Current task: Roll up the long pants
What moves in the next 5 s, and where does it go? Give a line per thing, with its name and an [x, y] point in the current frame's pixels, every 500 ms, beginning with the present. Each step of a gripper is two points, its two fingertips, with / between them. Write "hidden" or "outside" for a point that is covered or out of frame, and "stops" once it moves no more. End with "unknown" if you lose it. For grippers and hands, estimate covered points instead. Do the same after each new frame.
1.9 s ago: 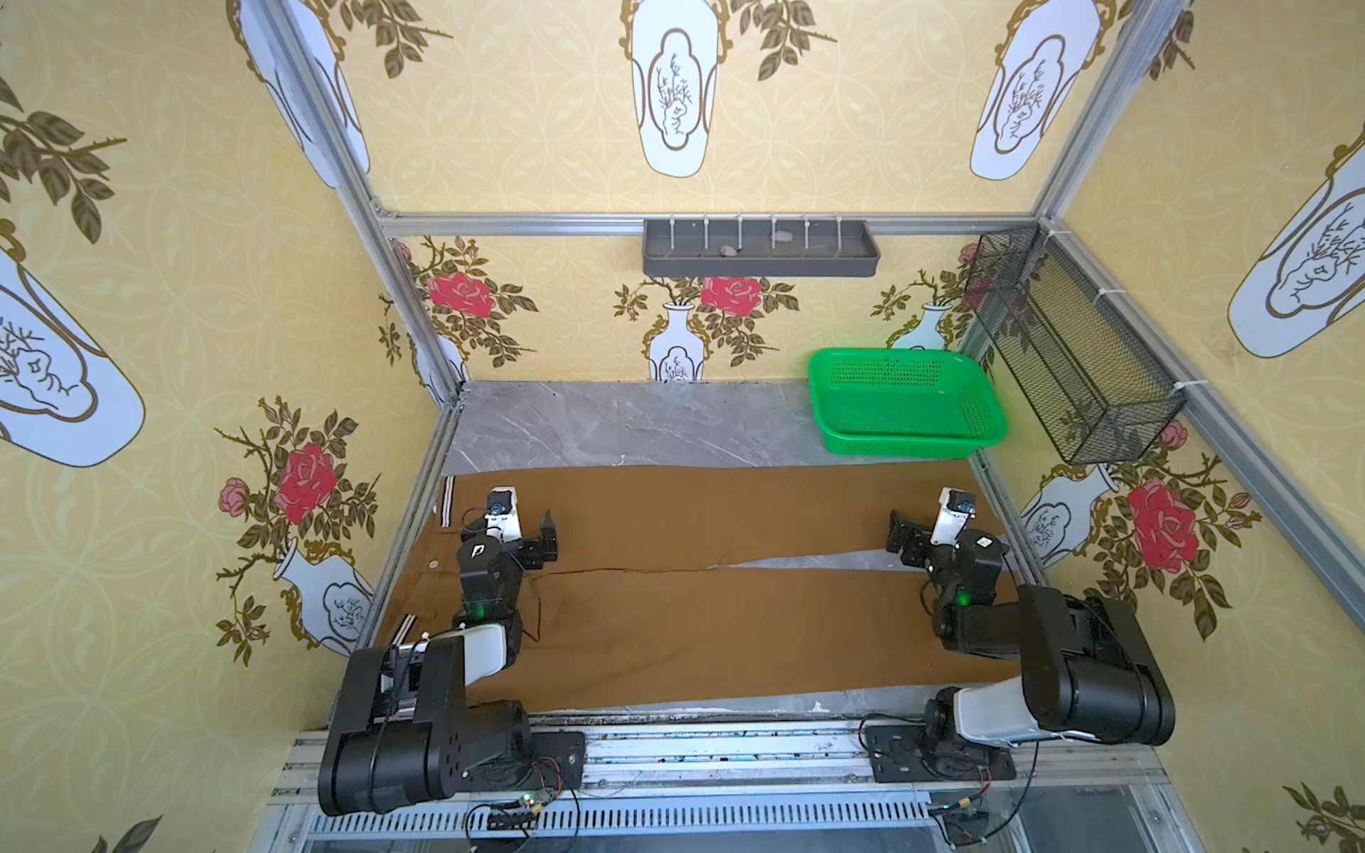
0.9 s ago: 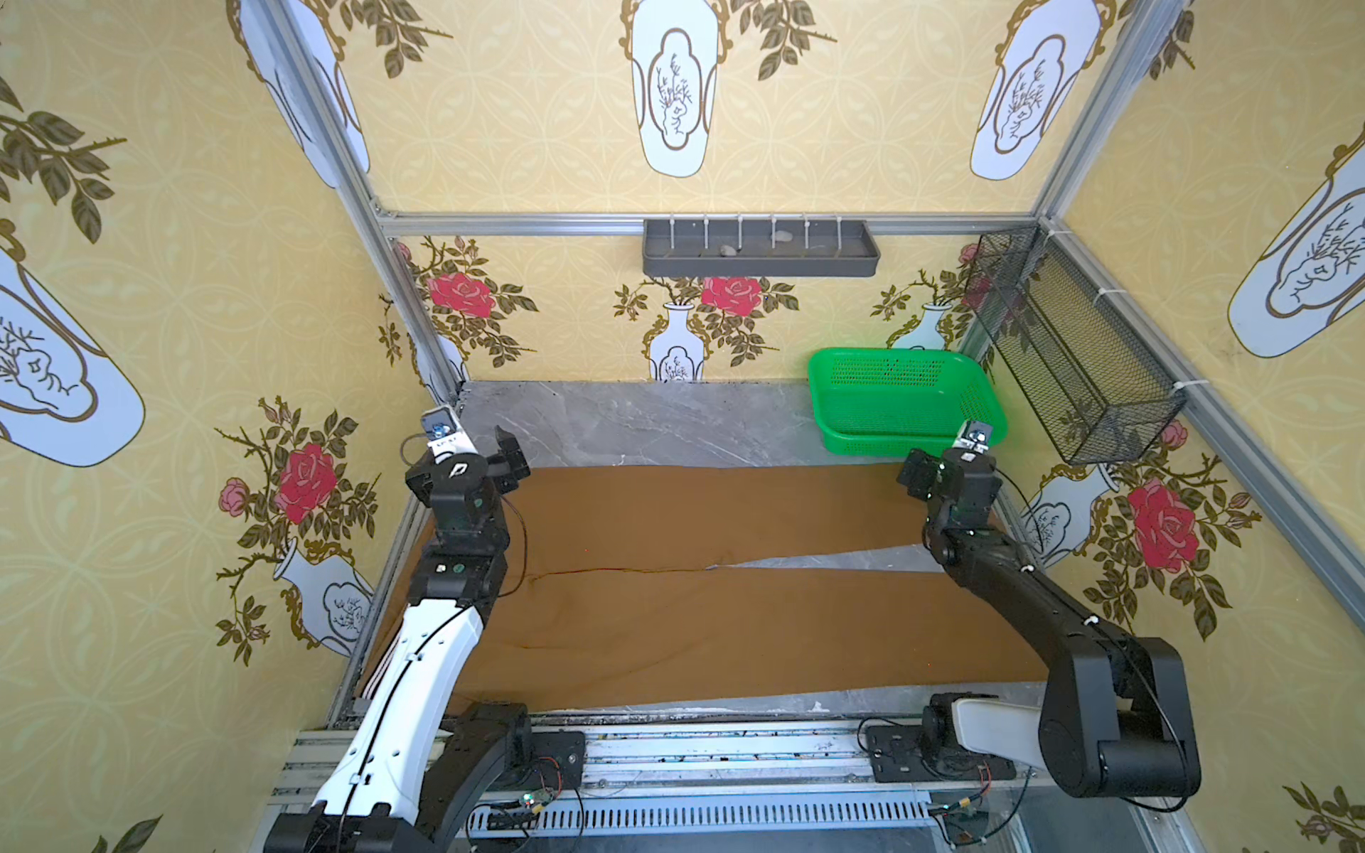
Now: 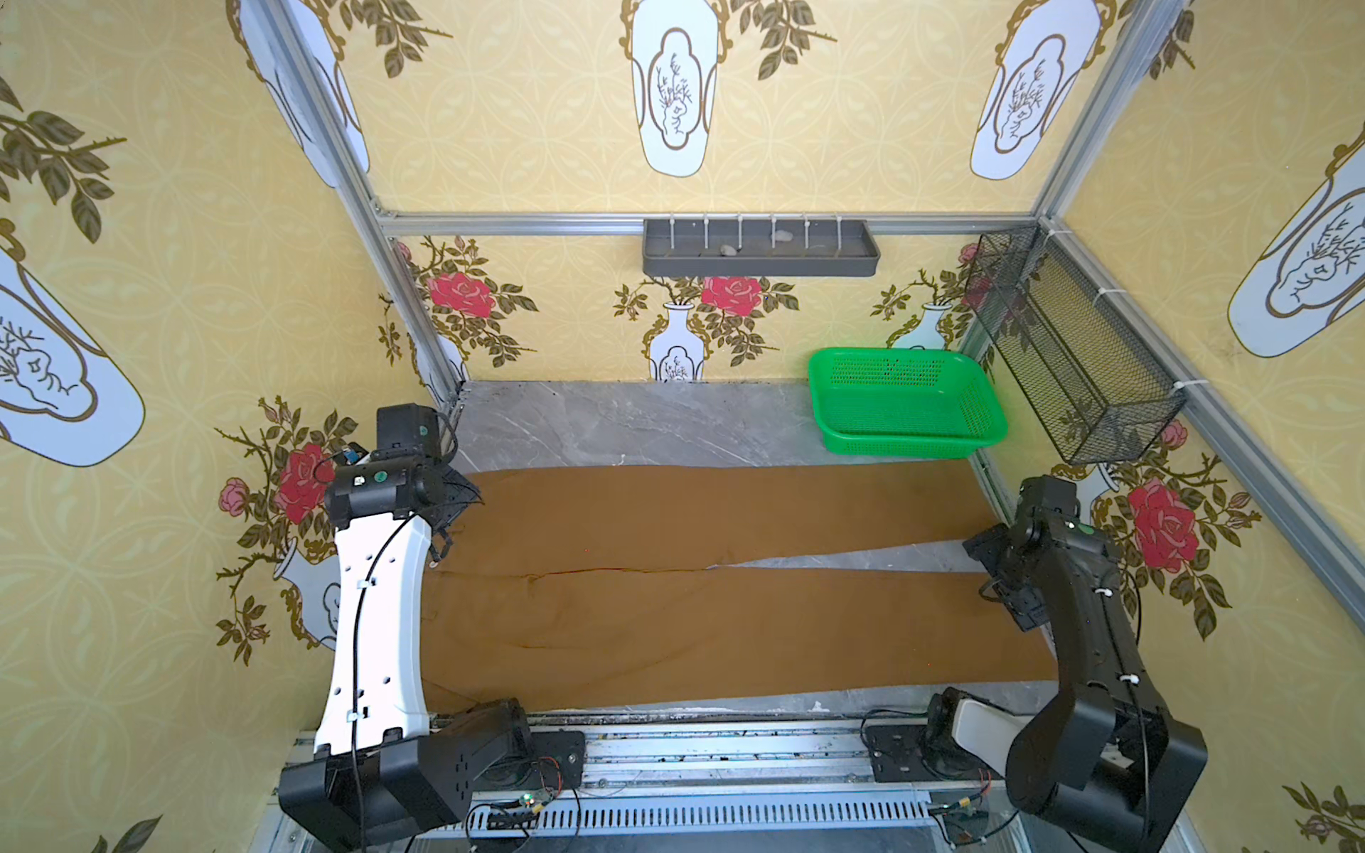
left gripper: [444, 535]/[474, 503] [439, 569]/[482, 522] [441, 587]/[494, 540] [443, 615]/[497, 558] [449, 650]/[498, 588] [451, 674]/[484, 614] [449, 680]/[450, 634] [442, 676]/[444, 644] [448, 676]/[452, 651] stops
right gripper: [970, 548]/[1015, 612] [958, 580]/[990, 650] [955, 587]/[993, 661] [917, 615]/[961, 675] [914, 609]/[948, 657] [912, 597]/[940, 638] [911, 576]/[938, 618] [908, 573]/[938, 614] [904, 571]/[932, 609] [903, 563]/[930, 597] [910, 565]/[934, 596]

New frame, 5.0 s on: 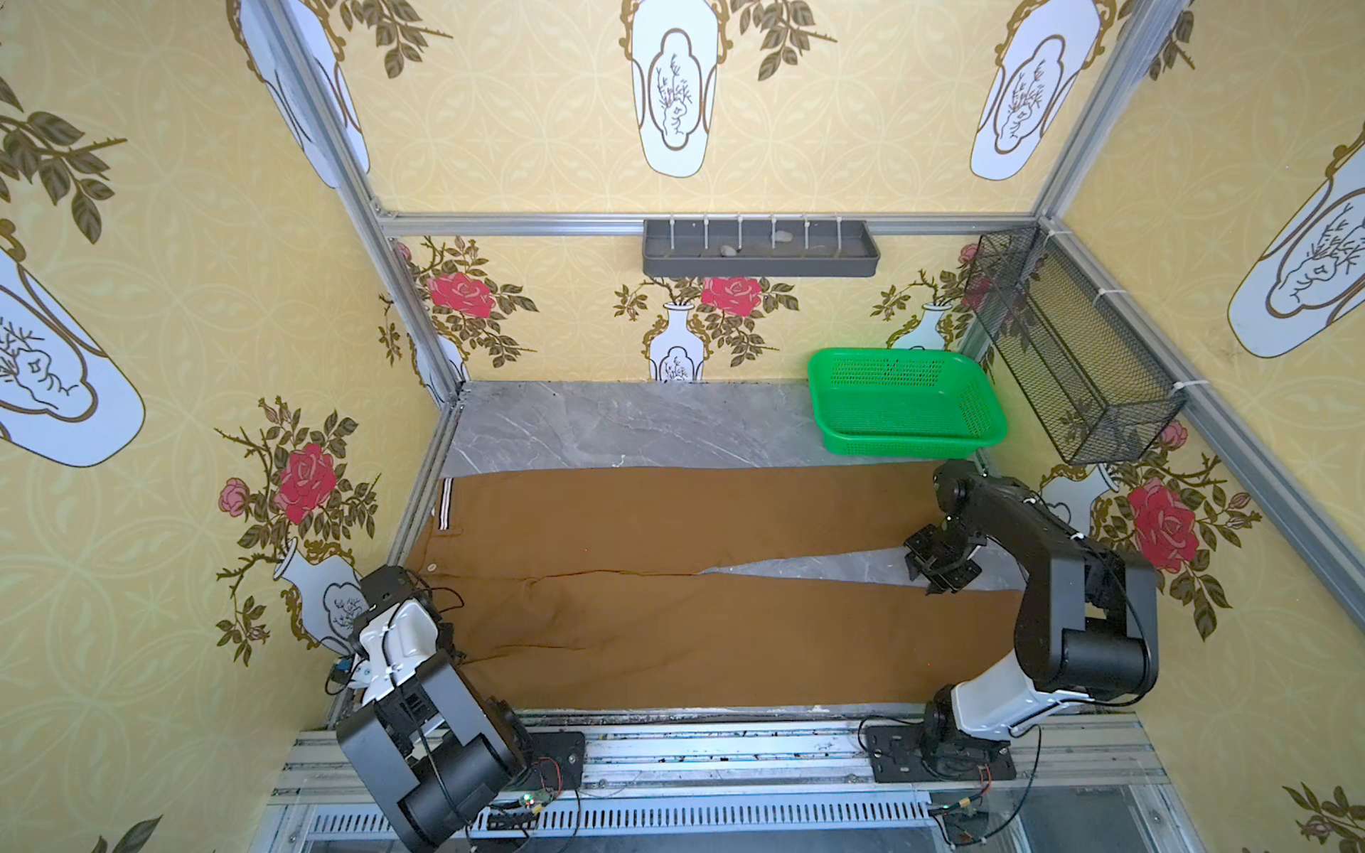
brown long pants: [697, 586] [697, 586] [697, 586] [696, 582] [694, 571] [694, 567] [695, 567] [695, 567] [695, 569] [695, 563] [693, 554]
left gripper: [448, 665]/[450, 655] [446, 660]/[448, 651] [446, 659]/[448, 650] [446, 657]/[448, 649] [446, 655]/[448, 647] [444, 653]/[447, 645] [444, 653]/[446, 644] [444, 653]/[446, 644] [444, 651]/[446, 643] [434, 635]/[436, 627] [420, 613]/[422, 604]
right gripper: [909, 563]/[932, 593] [934, 592]/[962, 643] [933, 609]/[964, 666] [930, 600]/[959, 652] [935, 539]/[962, 585] [958, 551]/[993, 612] [990, 583]/[1019, 648] [1000, 596]/[1019, 648] [1000, 613]/[1010, 638] [1003, 613]/[1009, 625] [1008, 601]/[1013, 612]

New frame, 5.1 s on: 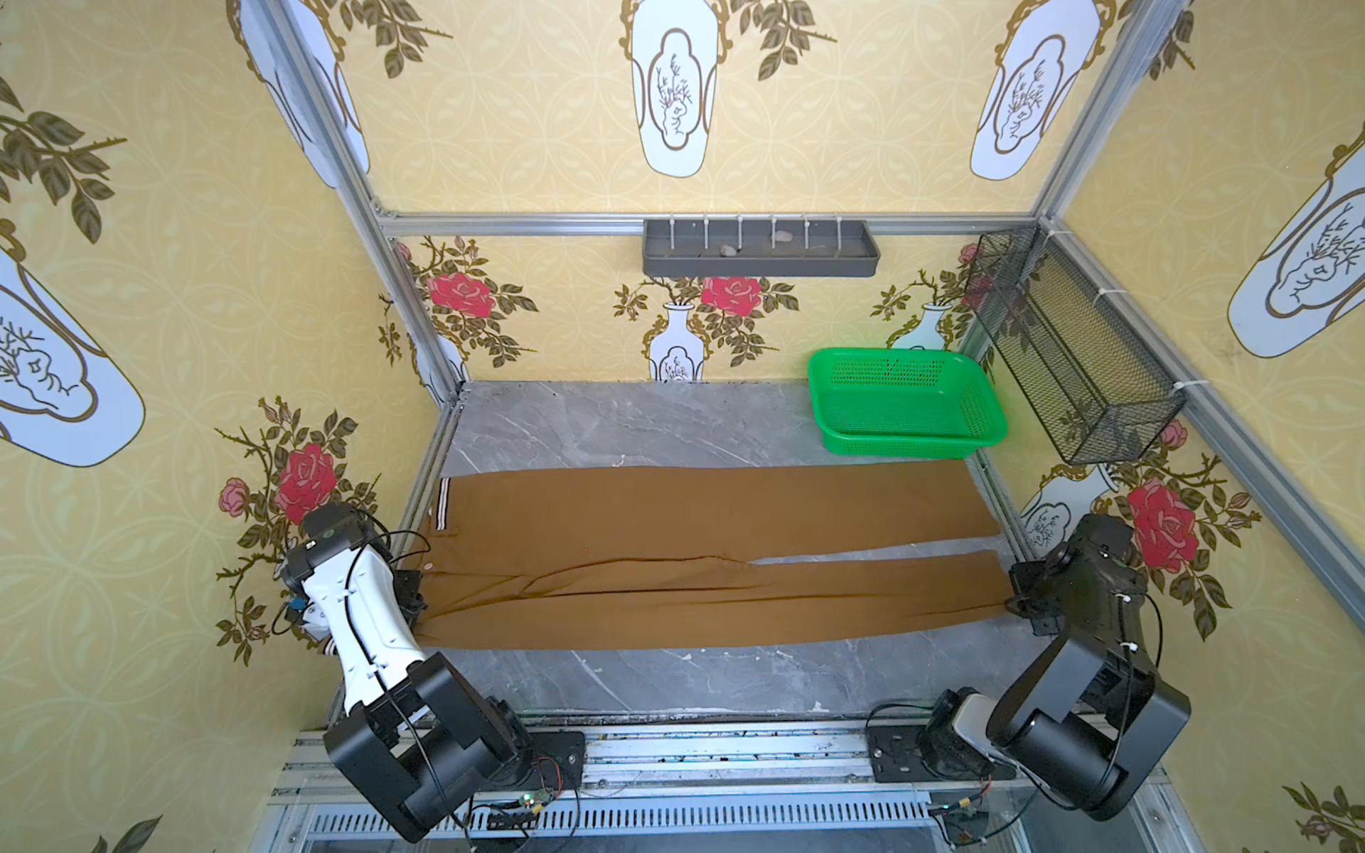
brown long pants: [693, 554] [686, 554] [676, 549] [668, 539] [665, 538] [665, 541] [663, 537] [663, 533] [663, 531] [662, 523] [661, 518]
left gripper: [418, 612]/[420, 603] [404, 603]/[406, 594] [400, 583]/[403, 575] [405, 549]/[408, 541] [409, 538]/[411, 529] [415, 541]/[418, 532] [425, 530]/[427, 521] [431, 513]/[433, 505] [431, 507]/[433, 498] [430, 493]/[432, 485] [435, 491]/[441, 479]
right gripper: [1009, 599]/[1013, 610] [1010, 586]/[1015, 596] [1004, 564]/[1008, 574] [989, 546]/[993, 557] [993, 555]/[998, 566] [996, 556]/[1000, 567] [975, 527]/[979, 538] [947, 505]/[953, 514] [916, 501]/[923, 510] [909, 501]/[916, 510] [900, 505]/[908, 516]

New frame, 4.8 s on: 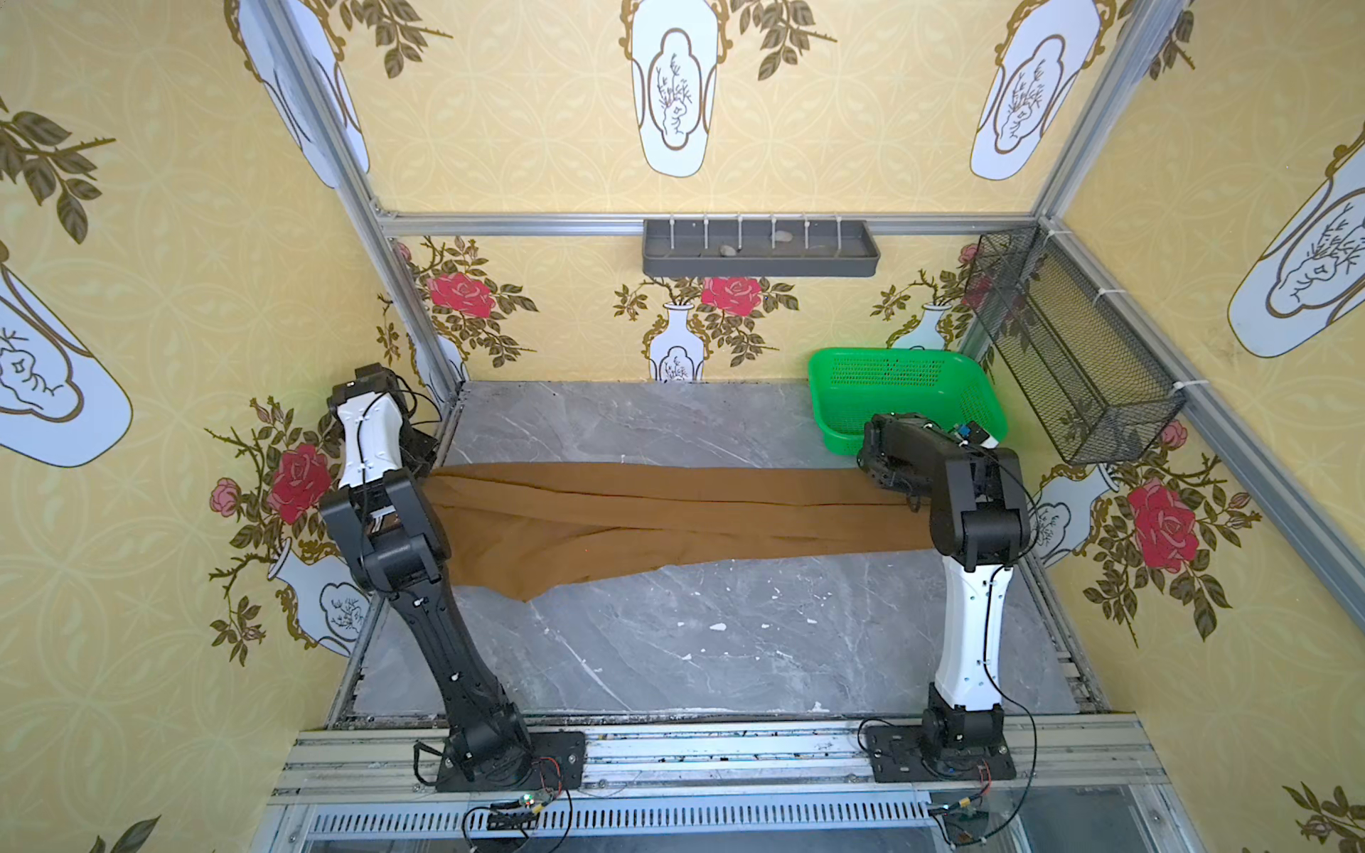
left gripper: [422, 482]/[424, 473] [454, 506]/[466, 488] [482, 523]/[502, 497] [485, 518]/[508, 493] stops
right gripper: [911, 501]/[917, 510] [885, 511]/[895, 526] [869, 522]/[882, 543] [887, 528]/[899, 548] [890, 522]/[902, 540] [886, 515]/[901, 532] [881, 510]/[898, 527] [867, 518]/[883, 534] [857, 531]/[870, 545] [863, 527]/[876, 539] [873, 513]/[885, 525]

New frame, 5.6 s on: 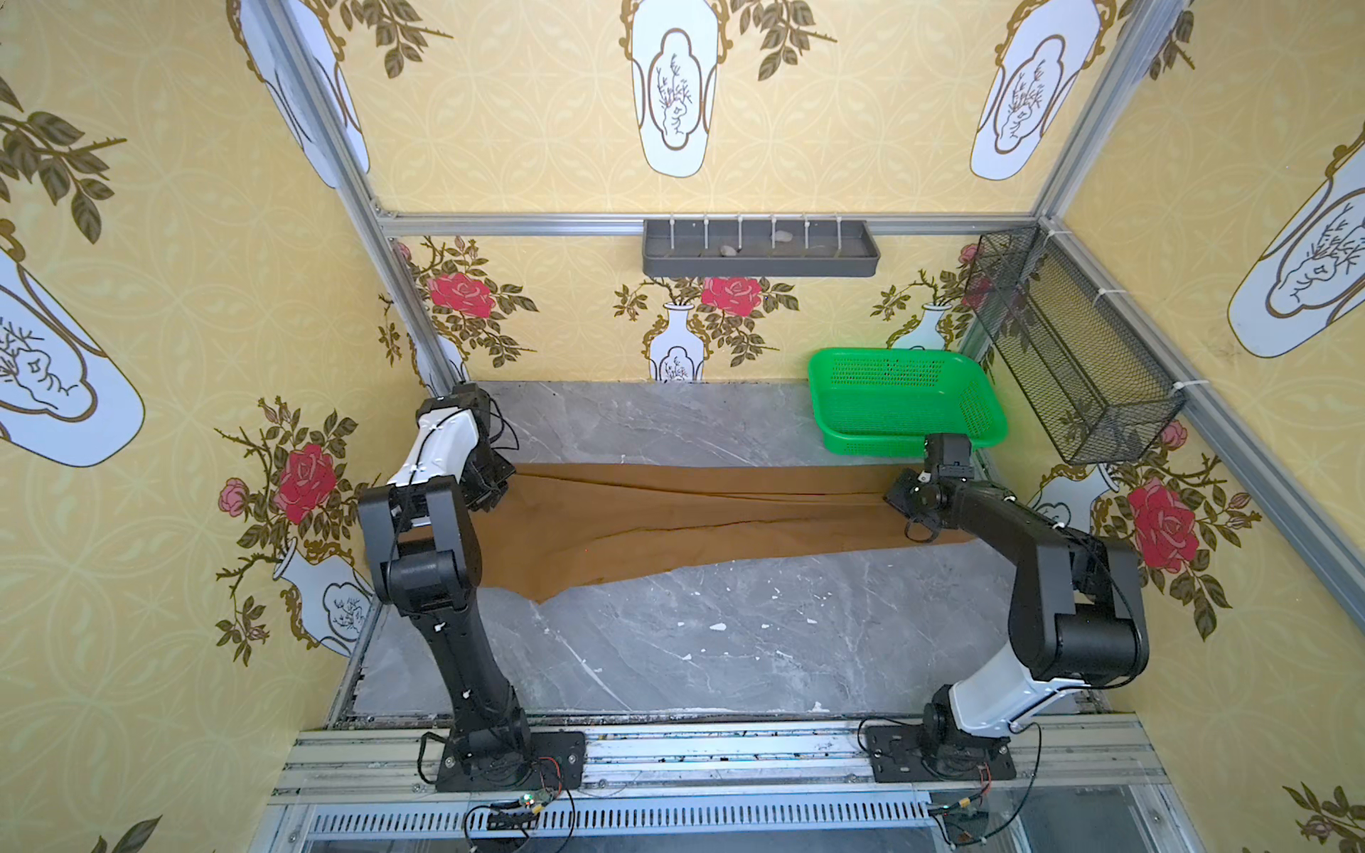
left gripper: [484, 508]/[505, 486] [485, 509]/[506, 487] [493, 519]/[514, 496] [513, 533]/[536, 510] [530, 533]/[552, 510] [544, 535]/[564, 511] [551, 533]/[569, 508] [574, 514]/[604, 505] [663, 529]/[695, 531] [676, 544]/[697, 550] [679, 551]/[697, 558]
right gripper: [885, 497]/[896, 508] [884, 482]/[895, 493] [889, 467]/[898, 479] [893, 475]/[904, 491] [920, 506]/[935, 524] [935, 519]/[951, 537] [930, 503]/[944, 519] [924, 499]/[934, 512] [928, 503]/[936, 514] [949, 480]/[958, 490] [941, 462]/[950, 473]

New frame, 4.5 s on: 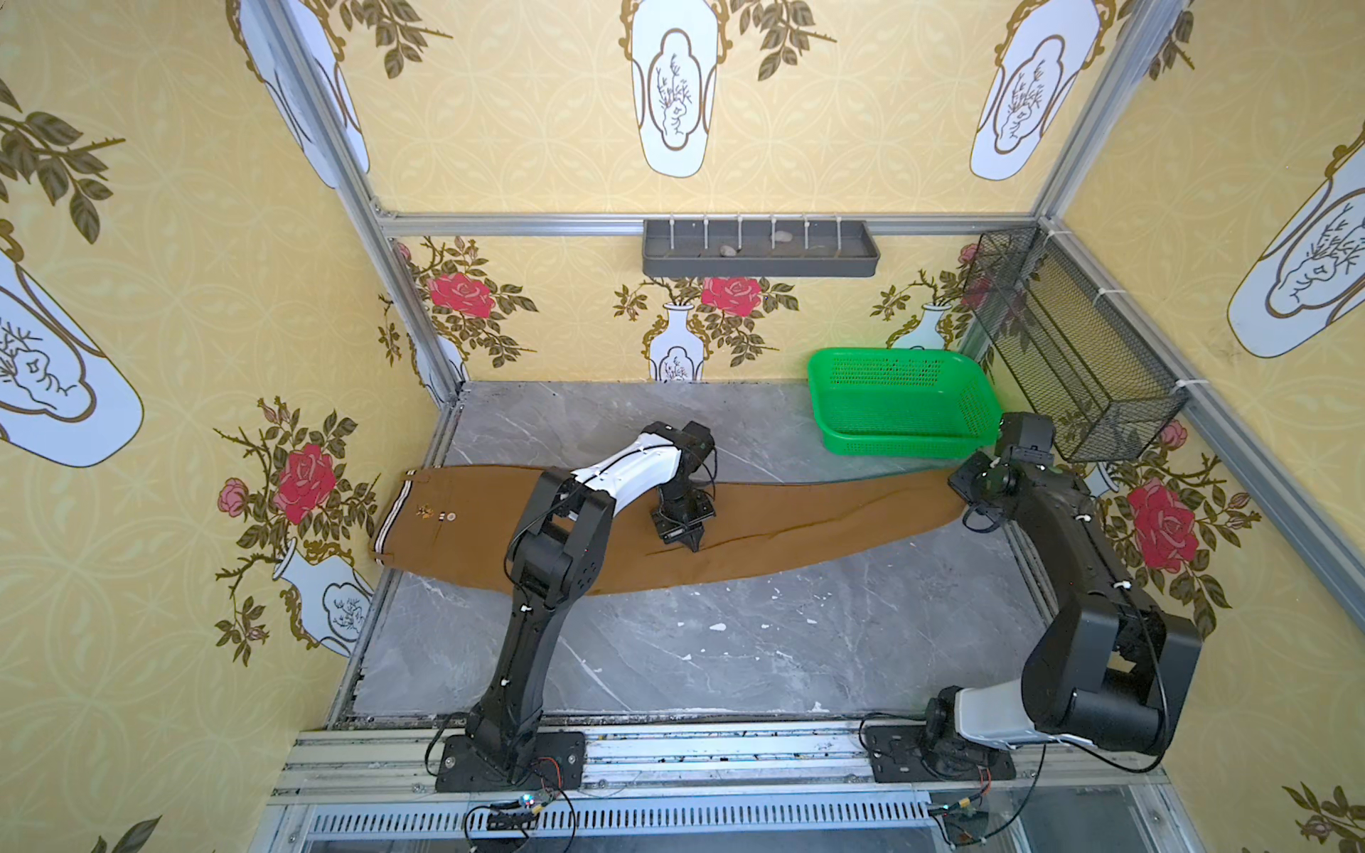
brown long pants: [648, 529] [645, 530] [642, 530] [638, 529] [687, 499] [682, 499] [654, 504] [624, 508] [603, 508] stops
left gripper: [676, 544]/[697, 550] [679, 551]/[697, 558] [682, 557]/[696, 565] [685, 563]/[695, 572] [736, 516]/[755, 520] [744, 478]/[776, 465] [542, 435]/[560, 451] [445, 482]/[458, 499] [441, 527]/[454, 539] [450, 549]/[464, 553] [457, 583]/[474, 572]
right gripper: [949, 480]/[958, 490] [941, 462]/[950, 473] [934, 445]/[942, 455] [921, 420]/[930, 431] [938, 388]/[947, 399] [917, 388]/[926, 399] [736, 370]/[741, 382] [616, 387]/[622, 398] [554, 400]/[559, 410] [544, 402]/[548, 411] [562, 407]/[564, 417]

